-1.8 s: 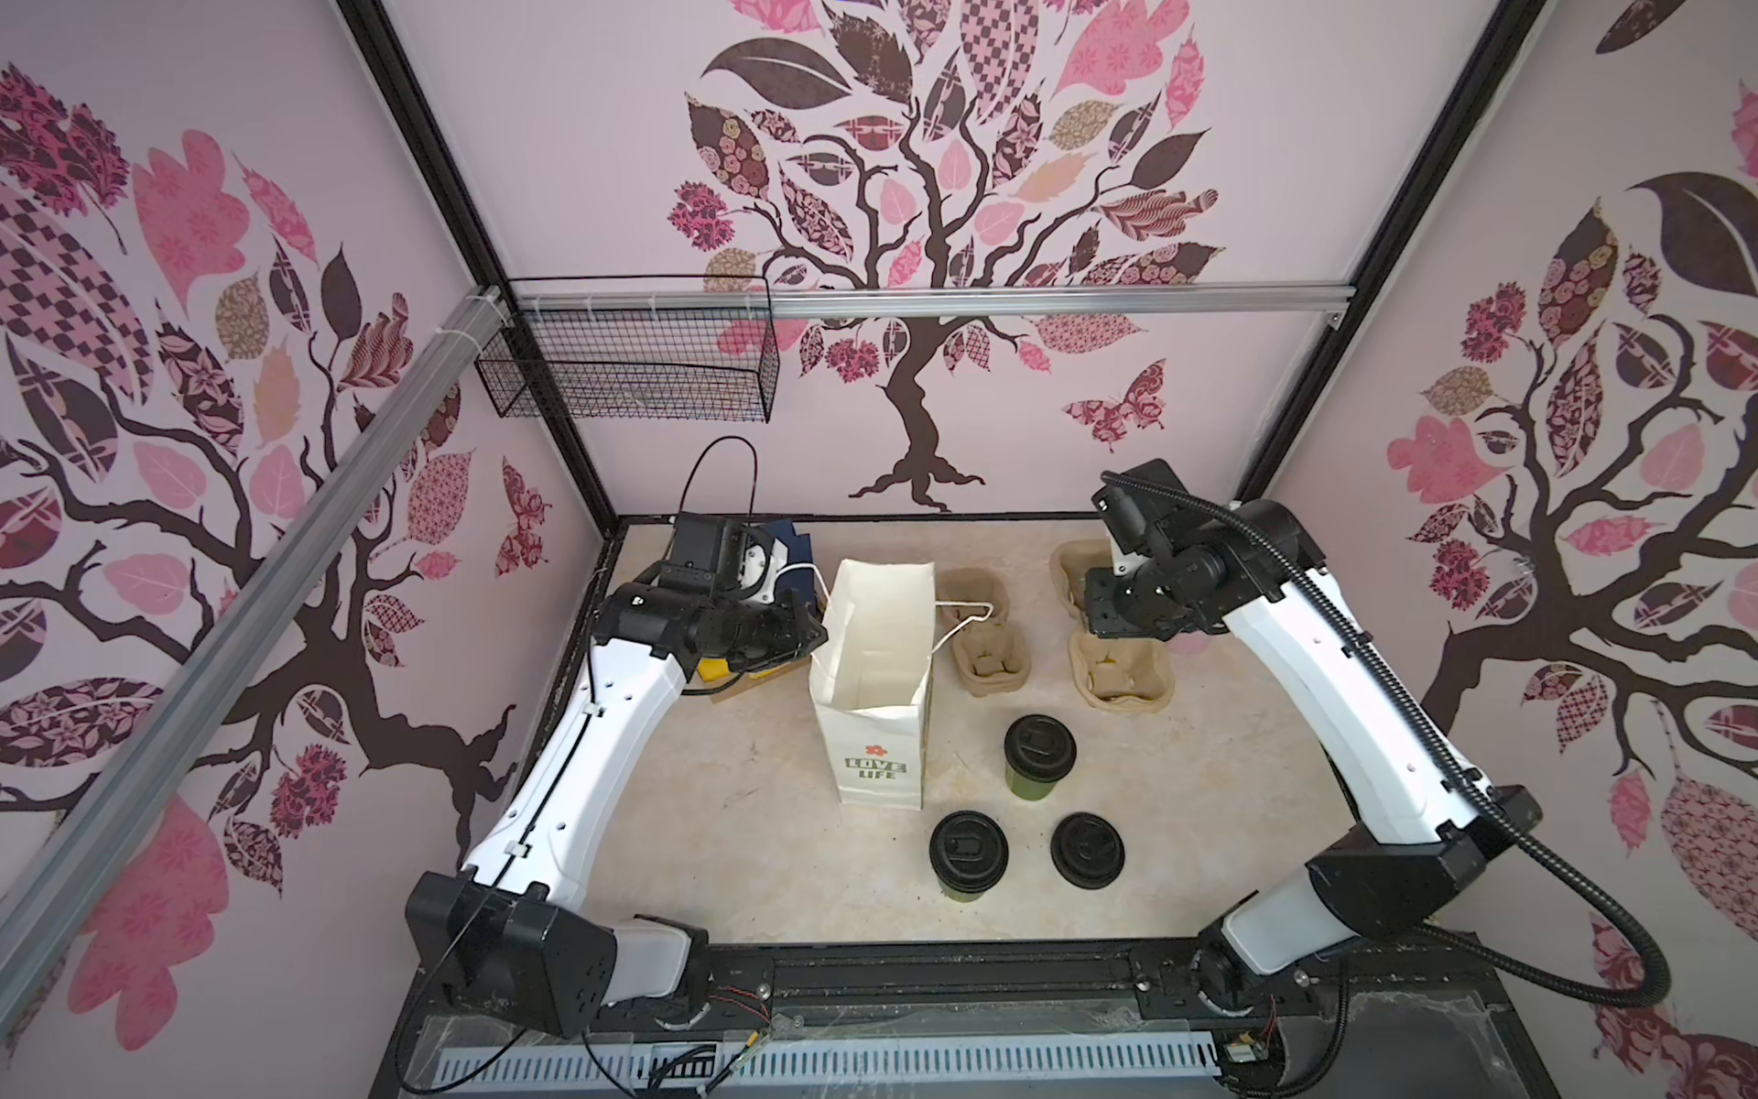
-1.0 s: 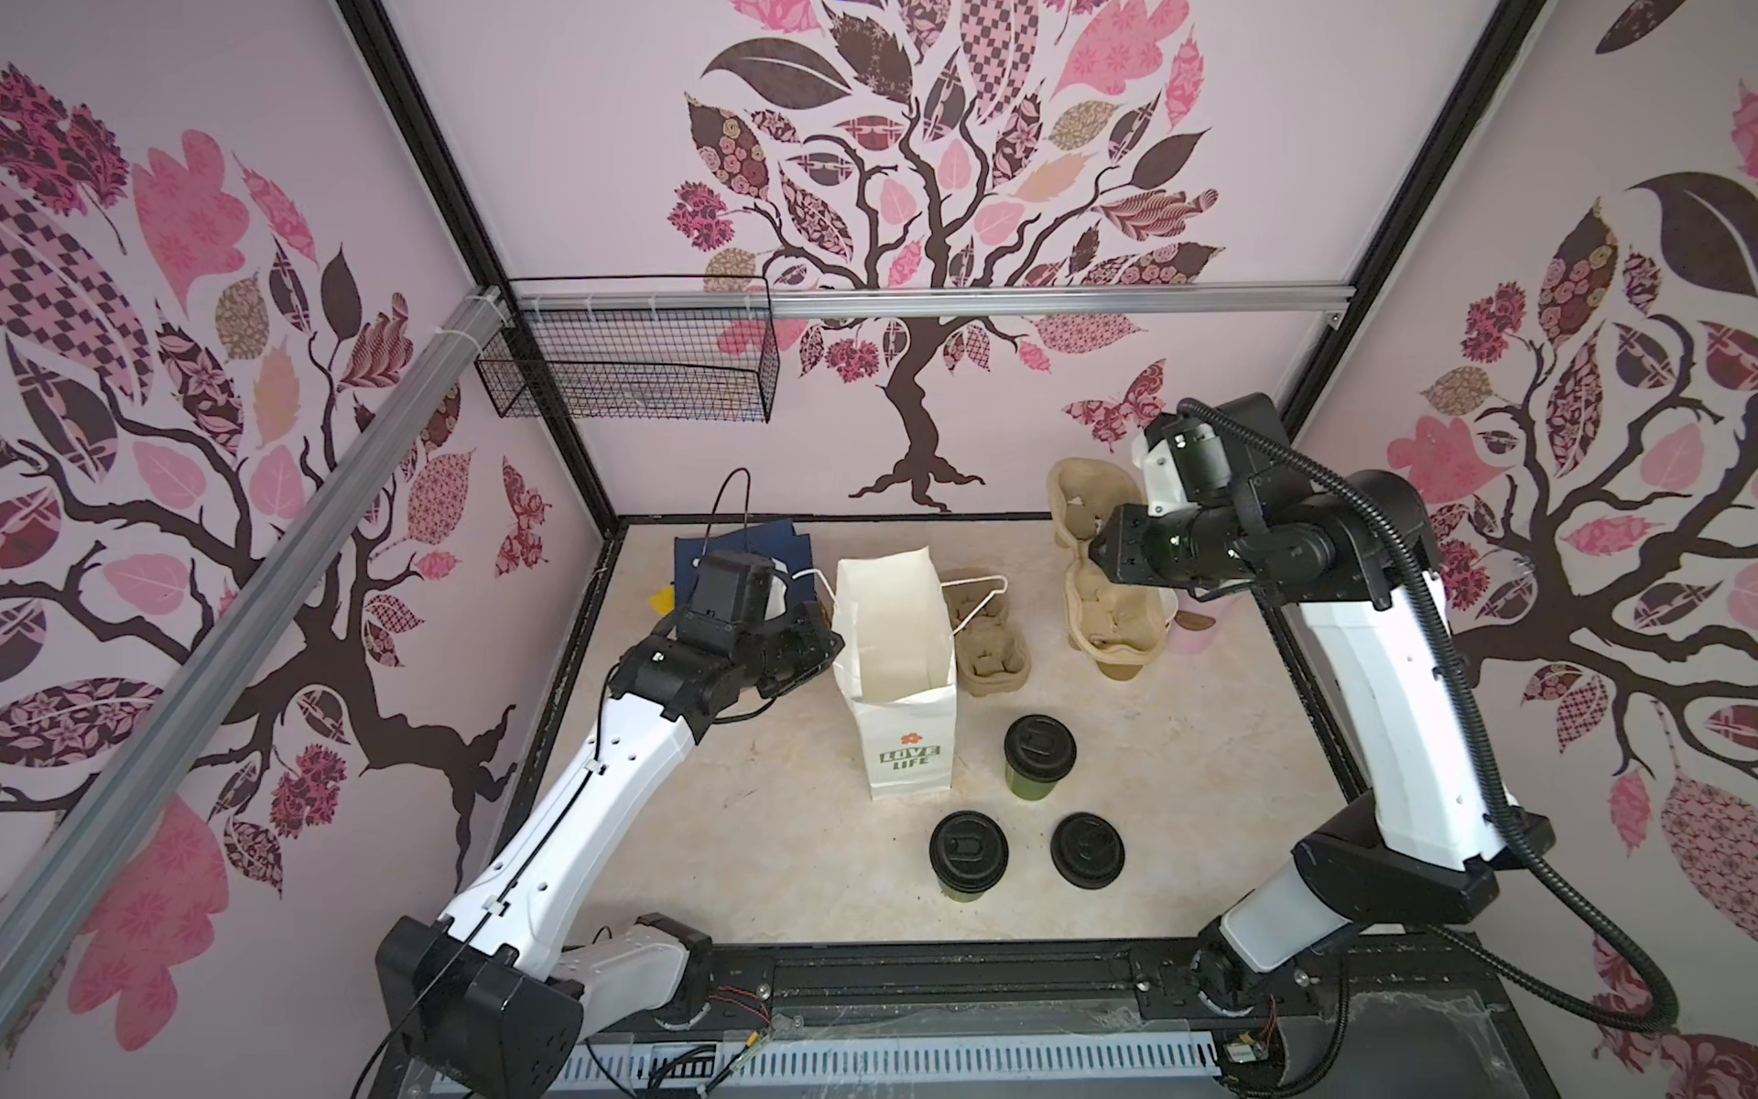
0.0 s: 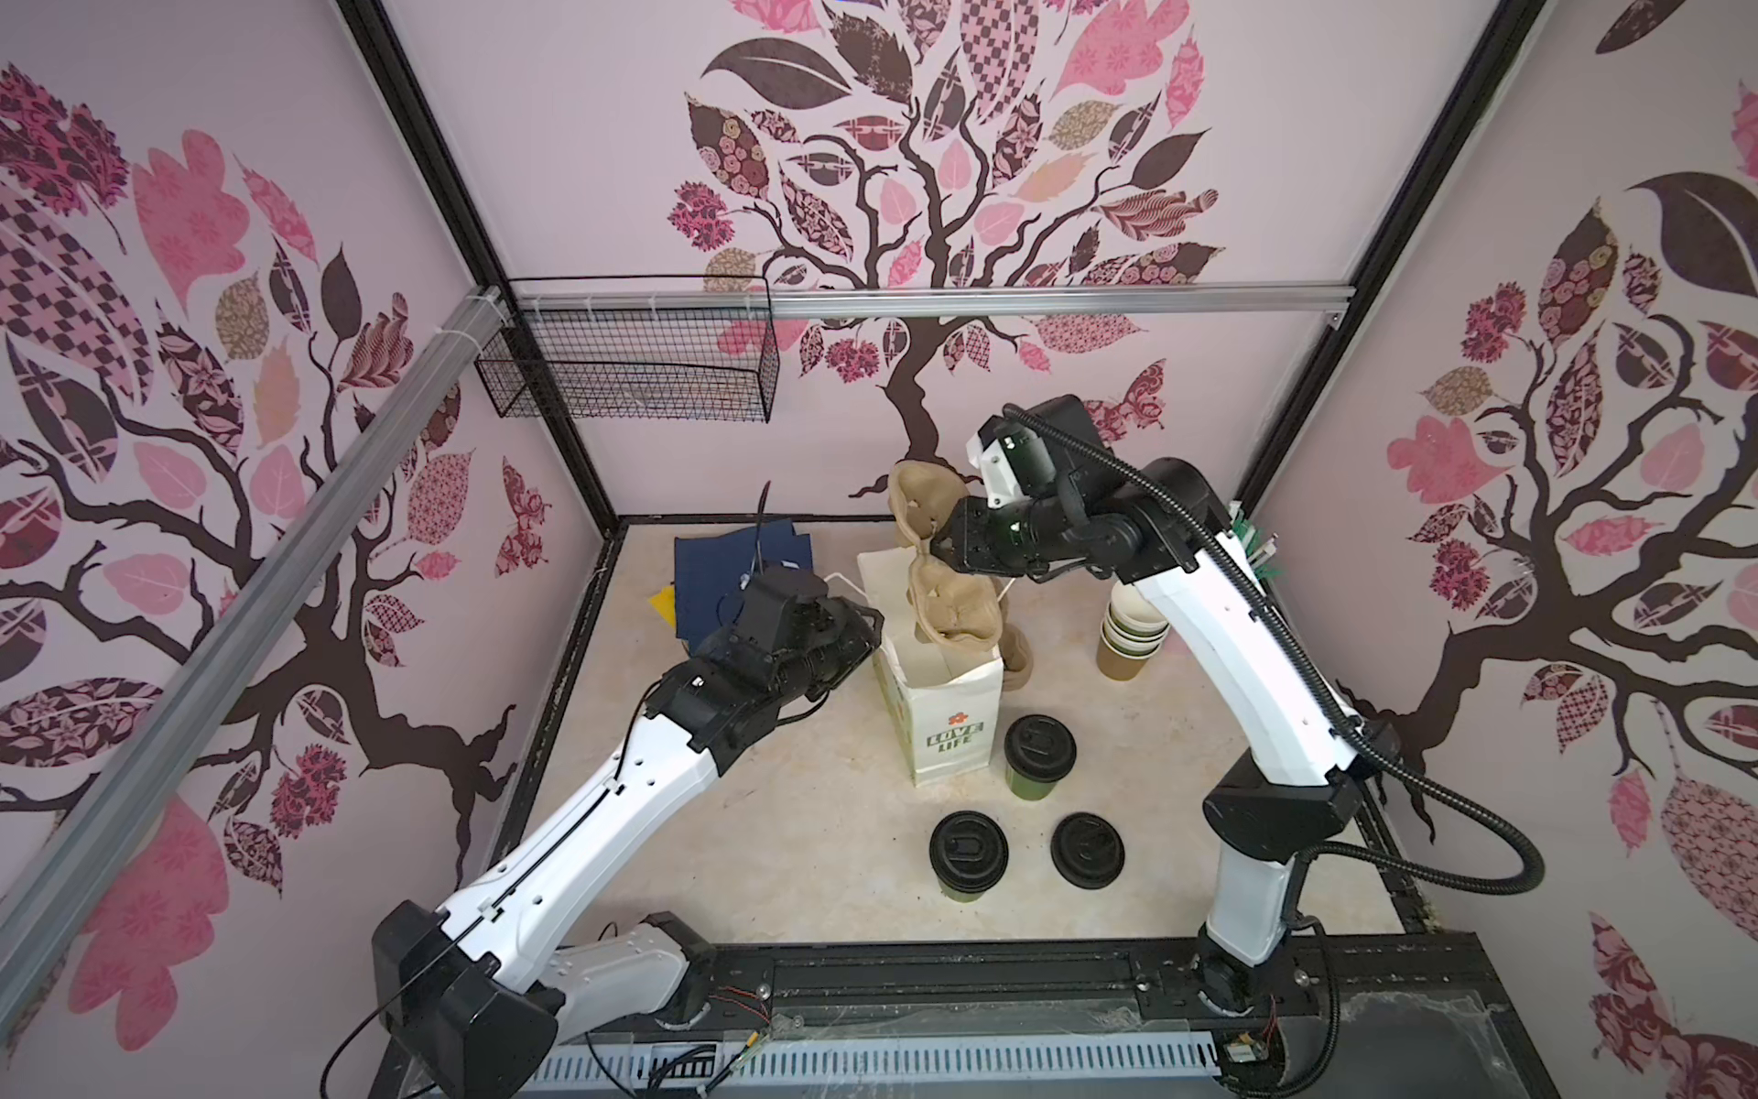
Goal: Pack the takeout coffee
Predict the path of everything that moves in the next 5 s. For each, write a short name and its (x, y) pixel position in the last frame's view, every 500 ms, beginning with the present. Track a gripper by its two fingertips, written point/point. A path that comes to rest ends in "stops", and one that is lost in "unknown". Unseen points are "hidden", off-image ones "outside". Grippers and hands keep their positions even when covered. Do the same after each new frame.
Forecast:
brown pulp cup carrier: (945, 555) (928, 582) (937, 602) (941, 609) (940, 627) (935, 633) (934, 641) (934, 649) (935, 656) (936, 661) (939, 672)
robot's right gripper: (932, 548)/(954, 551) (916, 567)/(939, 566) (921, 593)/(943, 590) (926, 595)/(949, 592) (921, 616)/(943, 613) (919, 629)/(941, 625) (922, 642)/(943, 638) (917, 656)/(937, 652) (916, 647)/(936, 643) (917, 666)/(937, 662) (918, 687)/(938, 682)

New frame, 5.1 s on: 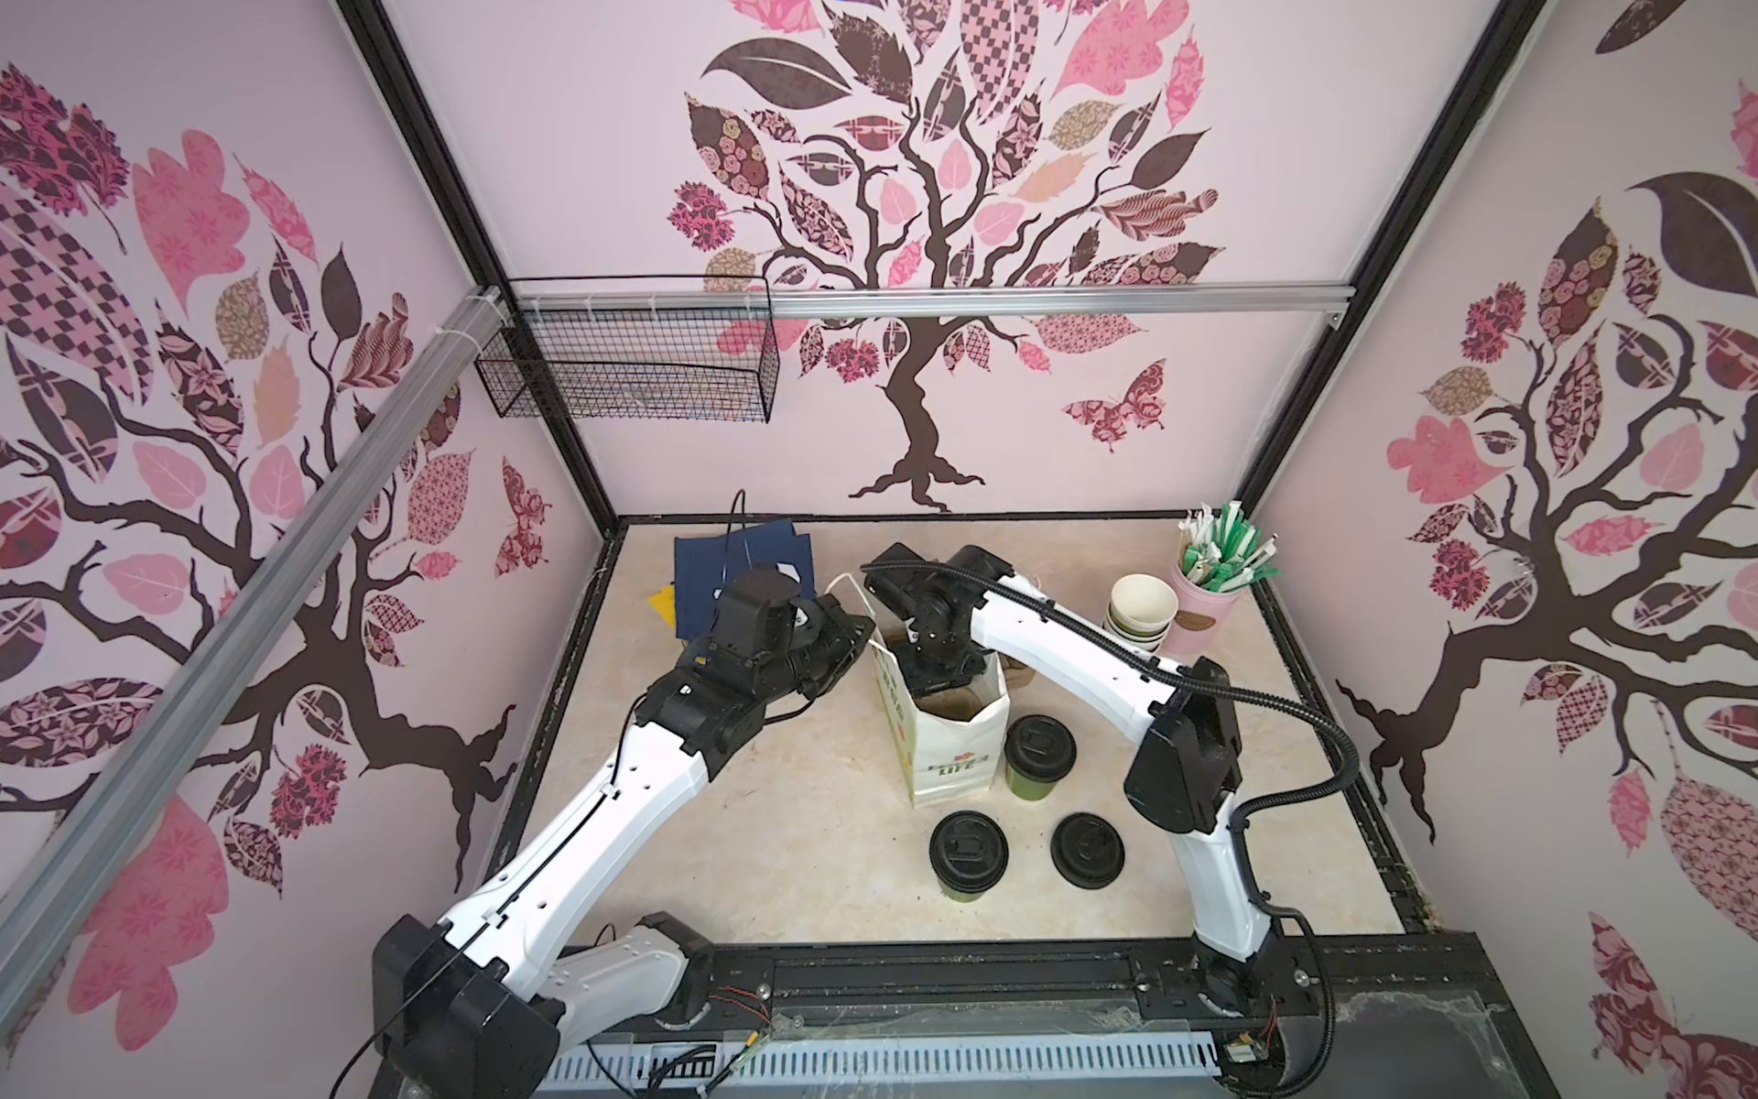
robot's right gripper: (917, 690)/(937, 685) (917, 701)/(937, 696) (913, 716)/(935, 710) (908, 723)/(937, 716) (903, 724)/(937, 715) (894, 706)/(938, 695) (892, 695)/(948, 681) (891, 681)/(950, 666) (894, 673)/(945, 660) (896, 667)/(935, 657) (865, 631)/(900, 620)

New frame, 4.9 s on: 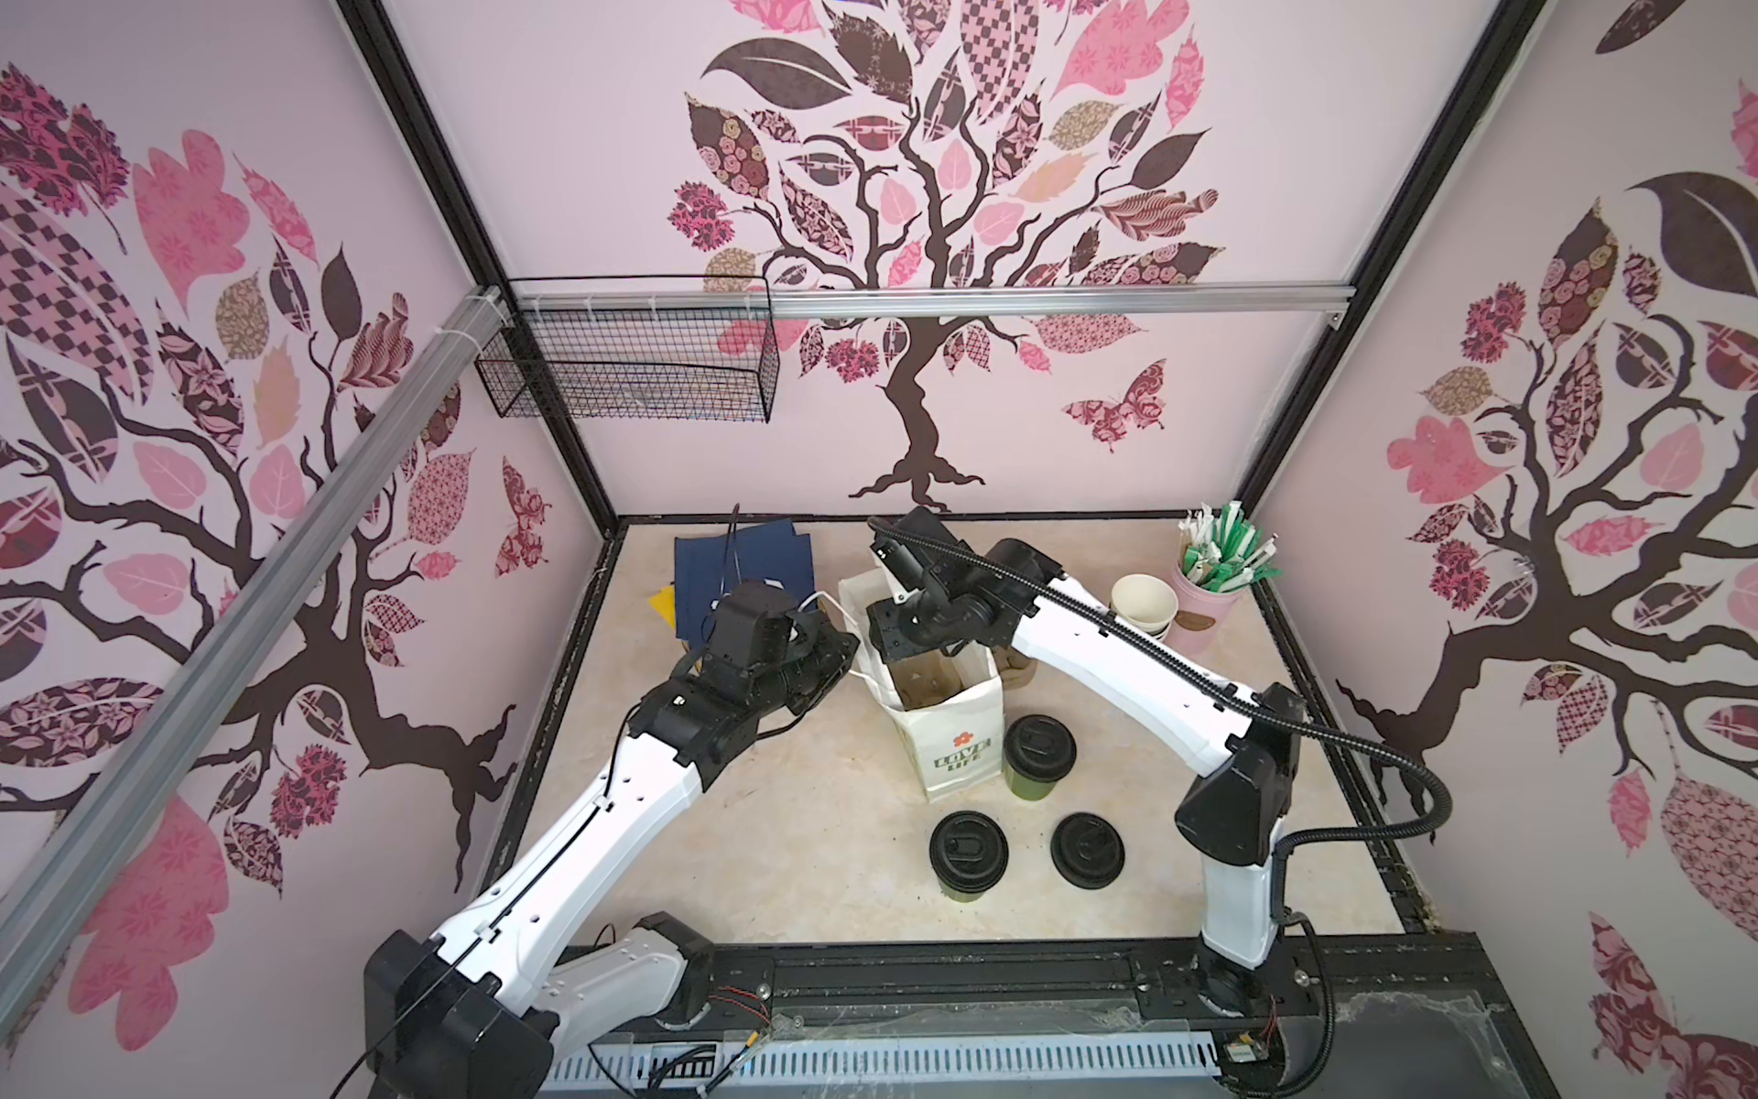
robot's left gripper: (855, 642)/(856, 641) (859, 639)/(860, 638) (845, 644)/(866, 622) (852, 639)/(859, 633) (851, 636)/(852, 635) (838, 637)/(839, 636) (832, 641)/(844, 629) (826, 635)/(843, 618) (788, 646)/(810, 624) stops
robot's right gripper: (870, 639)/(906, 629) (856, 593)/(898, 577) (957, 575)/(1009, 565) (957, 601)/(987, 595) (961, 605)/(966, 604) (944, 595)/(950, 594) (935, 585)/(966, 578) (964, 808)/(997, 776) (967, 893)/(1018, 837) (950, 866)/(1006, 822) (946, 865)/(1002, 826)

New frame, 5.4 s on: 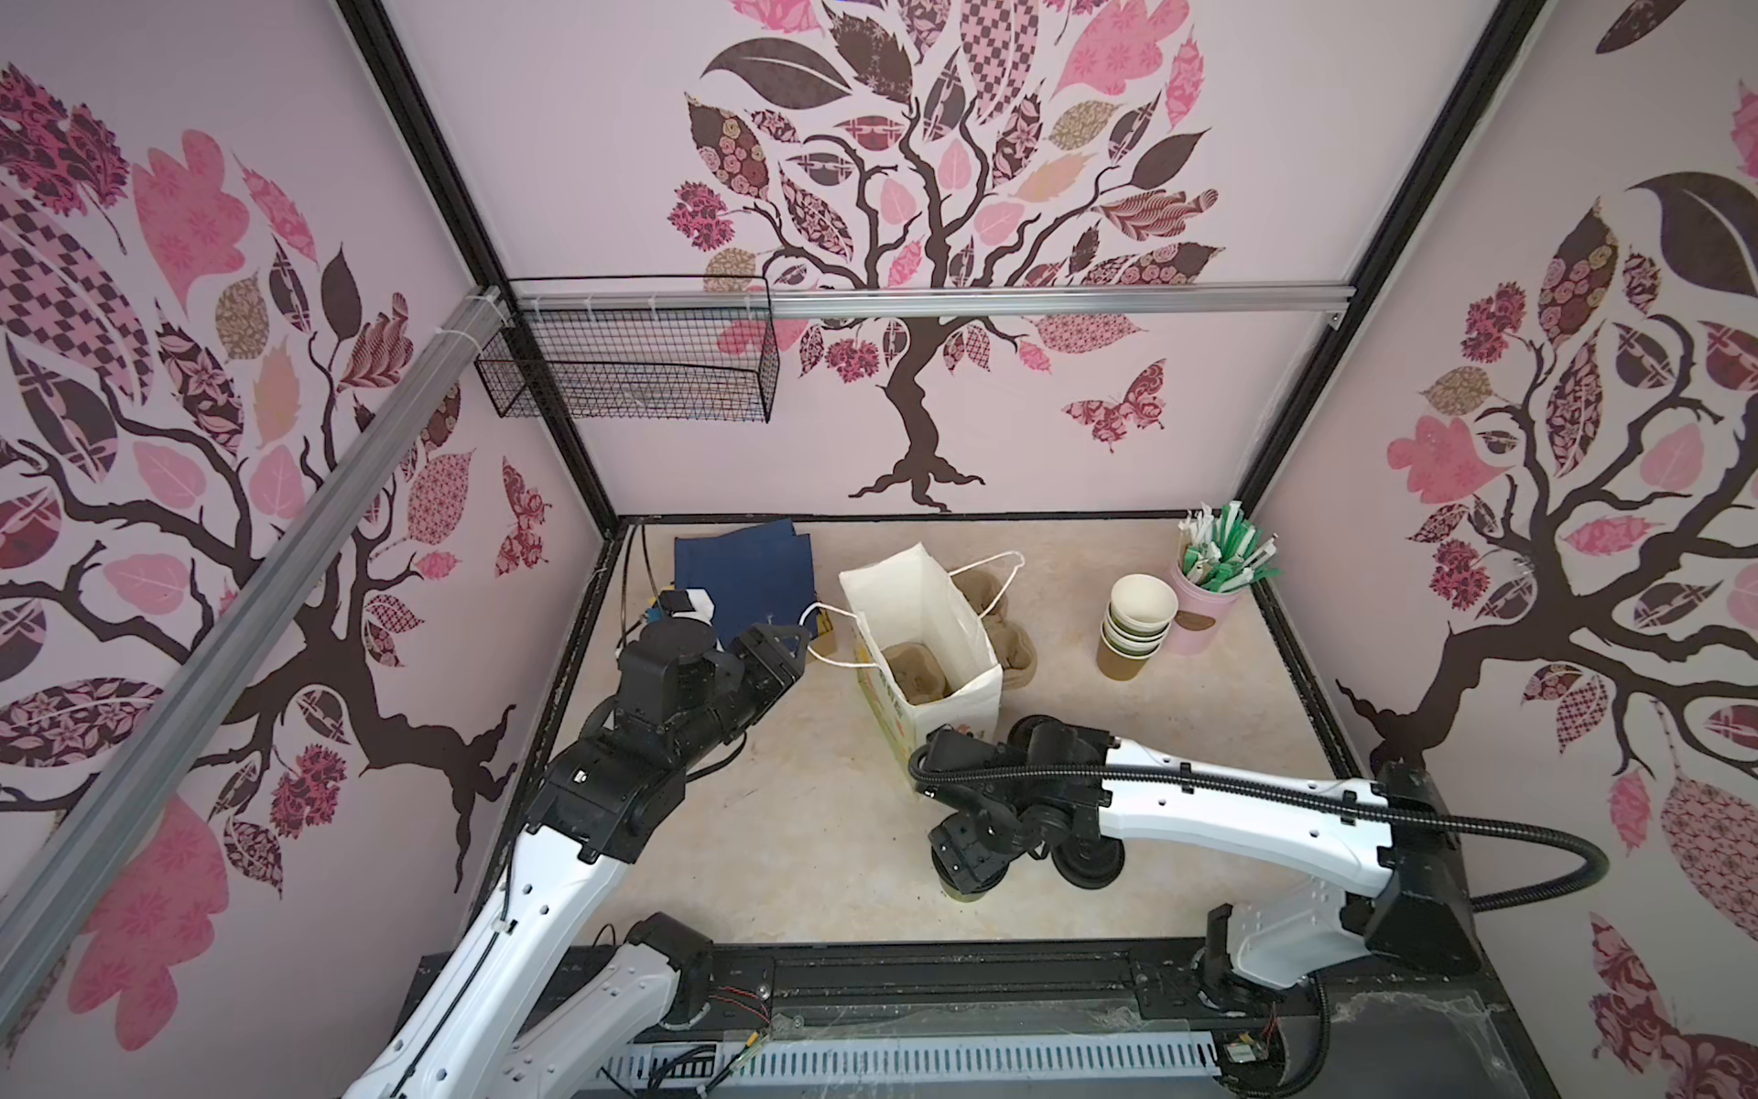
green coffee cup with black lid: (967, 857) (973, 861) (975, 863) (975, 858) (991, 817) (989, 777) (979, 735) (948, 662) (938, 653) (936, 667) (934, 680)
robot's left gripper: (782, 658)/(806, 633) (783, 659)/(807, 633) (783, 659)/(807, 633) (785, 659)/(810, 633) (810, 658)/(841, 629) (825, 661)/(855, 635) (833, 657)/(856, 637) (833, 658)/(857, 638) (828, 654)/(856, 632) (846, 652)/(851, 648) (858, 669)/(860, 668)
robot's right gripper: (948, 864)/(1003, 826) (949, 873)/(1000, 835) (952, 873)/(997, 837) (953, 865)/(999, 830) (972, 821)/(1021, 786) (981, 793)/(1029, 759) (978, 737)/(1025, 705) (945, 663)/(993, 638) (923, 638)/(975, 617) (906, 655)/(956, 633) (915, 683)/(964, 660)

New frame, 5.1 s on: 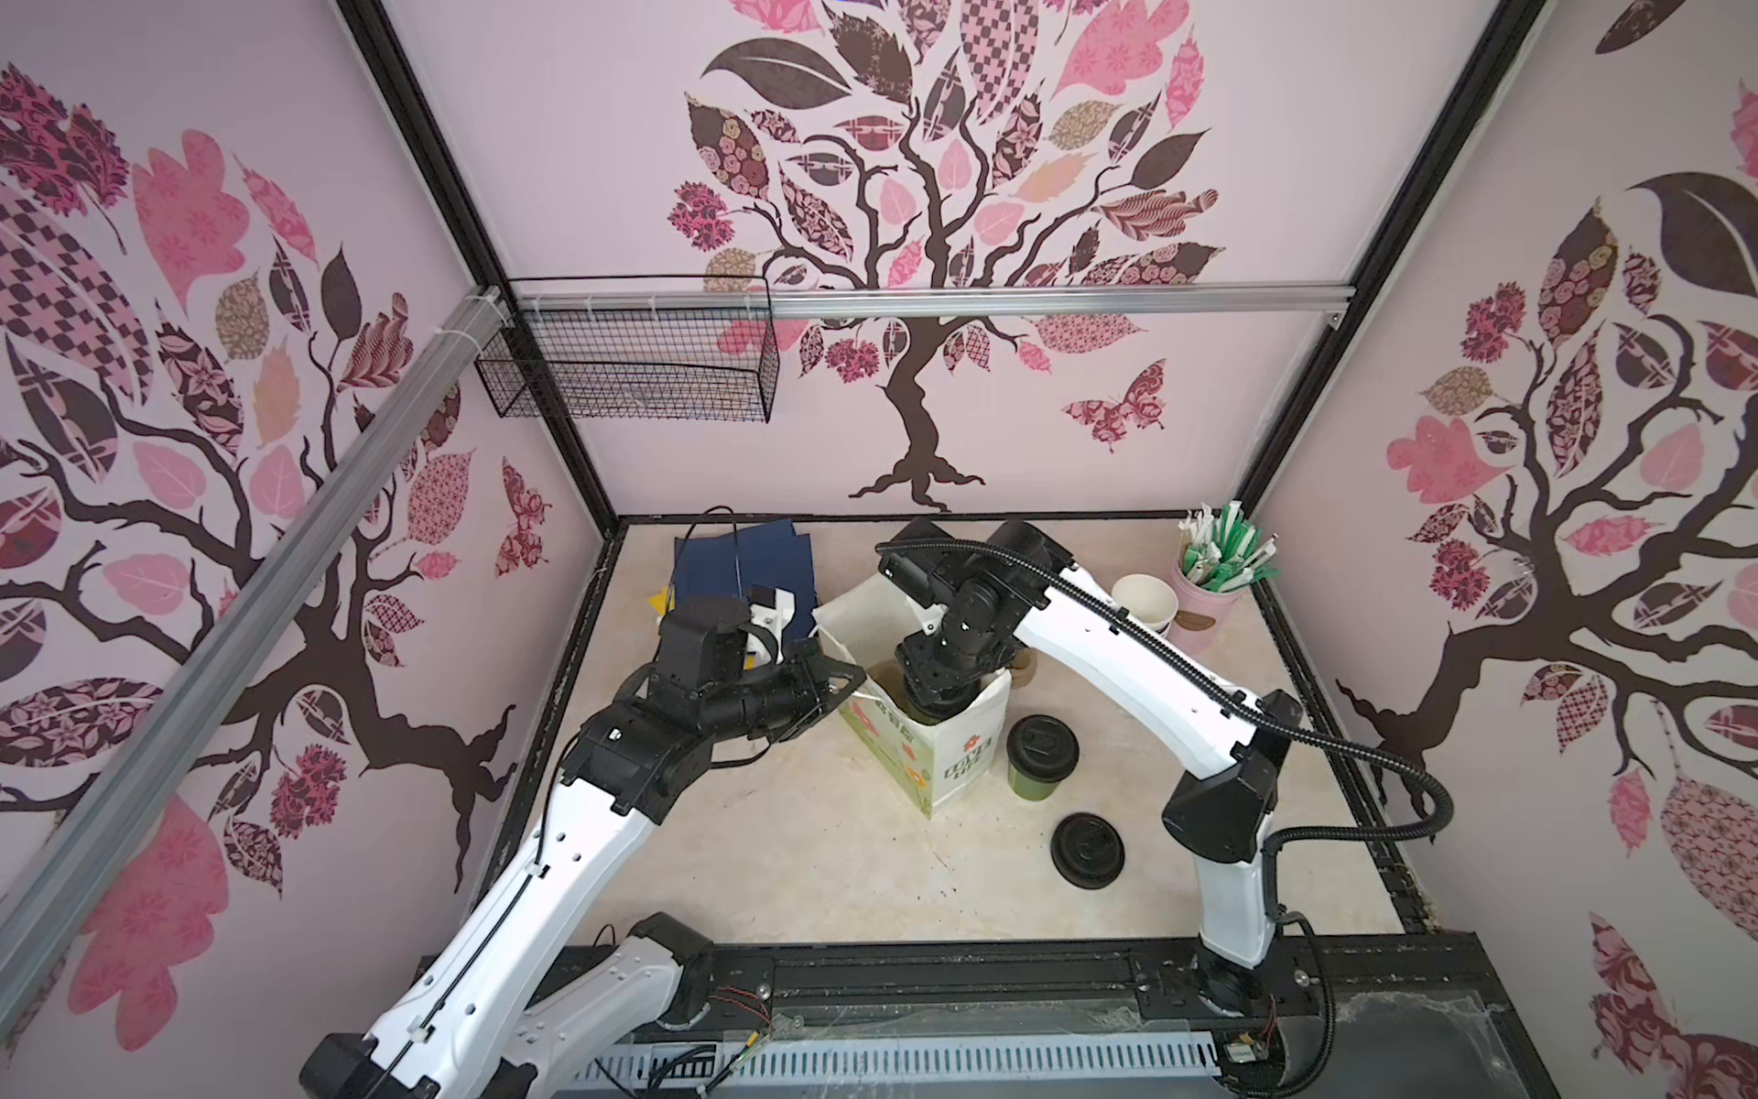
white paper bag: (912, 690) (909, 700) (907, 710) (908, 720) stops
green coffee cup with black lid: (934, 684) (930, 700) (926, 714) (921, 728) (918, 737) stops
robot's left gripper: (863, 676)/(864, 675) (851, 698)/(872, 682) (820, 684)/(838, 665) (822, 671)/(835, 658) (826, 666)/(841, 651) (807, 694)/(832, 673) (814, 698)/(828, 687) stops
robot's right gripper: (916, 689)/(965, 666) (910, 717)/(957, 691) (907, 721)/(952, 691) (891, 746)/(934, 712) (893, 737)/(941, 709) (892, 740)/(940, 713) (892, 748)/(939, 721) (894, 756)/(939, 728) stops

